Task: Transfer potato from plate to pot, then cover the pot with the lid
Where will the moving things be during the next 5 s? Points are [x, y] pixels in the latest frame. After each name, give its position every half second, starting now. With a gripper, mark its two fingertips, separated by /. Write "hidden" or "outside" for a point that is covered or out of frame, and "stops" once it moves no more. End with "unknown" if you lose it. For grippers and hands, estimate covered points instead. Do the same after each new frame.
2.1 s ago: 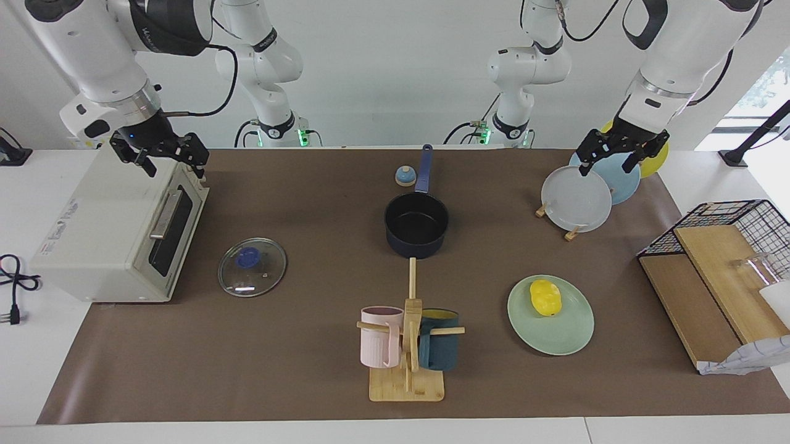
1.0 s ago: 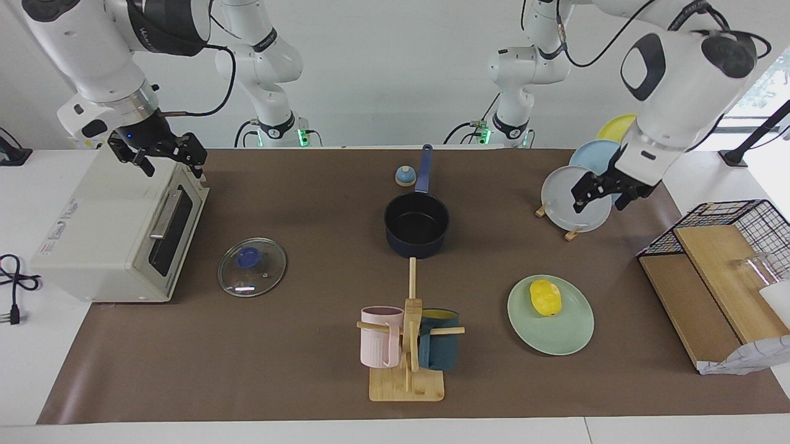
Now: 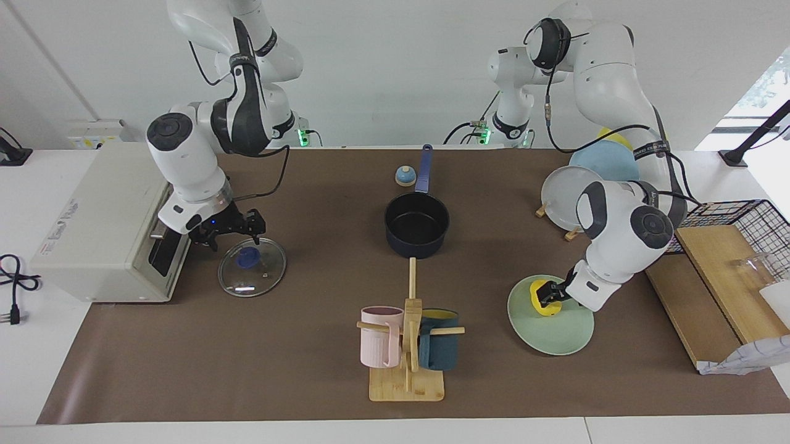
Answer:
yellow potato: [544, 297] [546, 297] [542, 291] [490, 235] [422, 219] stops
glass lid with blue knob: [252, 266] [252, 266] [252, 266] [252, 266] [253, 259] [253, 231] [262, 222] [262, 222] [264, 222] [290, 220] [347, 217]
robot's left gripper: [545, 306]/[580, 304] [535, 307]/[569, 305] [543, 306]/[566, 305] [475, 240]/[499, 236] [411, 226]/[432, 224] [402, 222]/[422, 221] [403, 225]/[423, 224] [405, 227]/[425, 226] [406, 225]/[438, 223] [477, 197]/[515, 193] [581, 195]/[620, 193]
robot's right gripper: [217, 248]/[256, 242] [232, 256]/[268, 250] [232, 264]/[266, 256] [237, 264]/[262, 258] [237, 258]/[262, 252] [237, 222]/[266, 213] [244, 219]/[272, 211] [245, 219]/[273, 211] [245, 219]/[273, 211] [272, 212]/[301, 206] [390, 192]/[416, 188]

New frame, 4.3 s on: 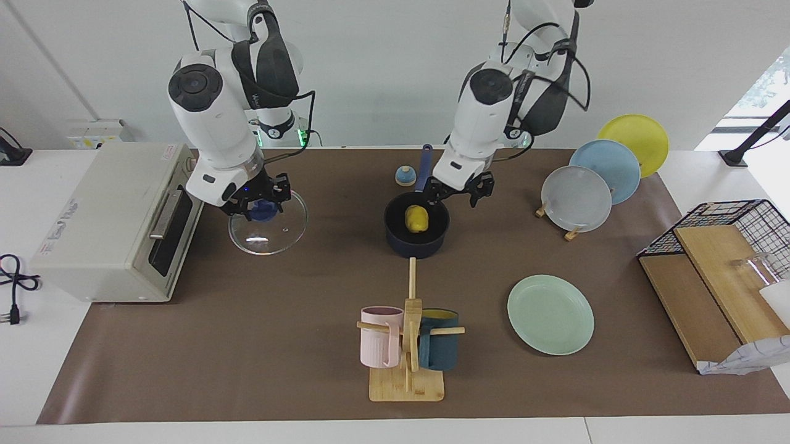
glass lid with blue knob: [268, 221] [325, 218] [382, 216] [418, 215] stops
robot's left gripper: [438, 209]/[473, 205] [559, 195]/[598, 193] [587, 182]/[626, 179] [587, 175]/[627, 173] [600, 168]/[642, 167] stops
robot's right gripper: [252, 217]/[280, 210] [349, 200]/[376, 195] [405, 202]/[429, 198] [408, 210]/[431, 207] [407, 210]/[431, 207] [406, 210]/[429, 207] [408, 212]/[431, 209] [407, 212]/[430, 209] [401, 212]/[434, 208] [354, 199]/[394, 198] [239, 187]/[285, 186]

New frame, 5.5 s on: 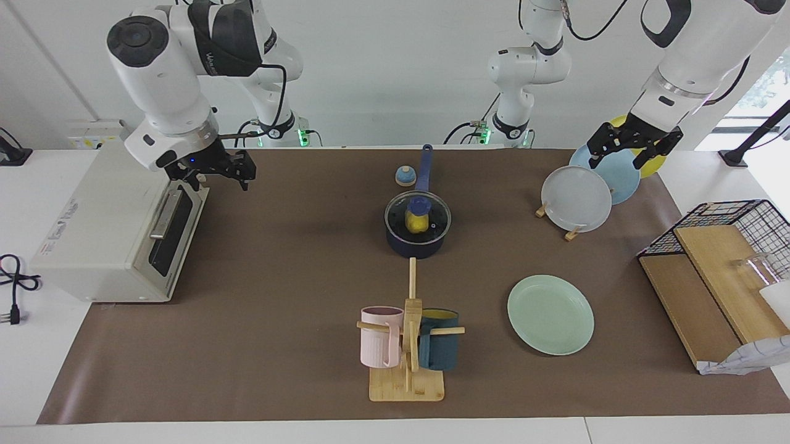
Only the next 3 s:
robot's right gripper: [199, 187]/[244, 187] [187, 185]/[233, 183] [174, 188]/[219, 185] [168, 187]/[214, 185] [169, 187]/[214, 185] [162, 176]/[207, 175] [161, 176]/[206, 175]

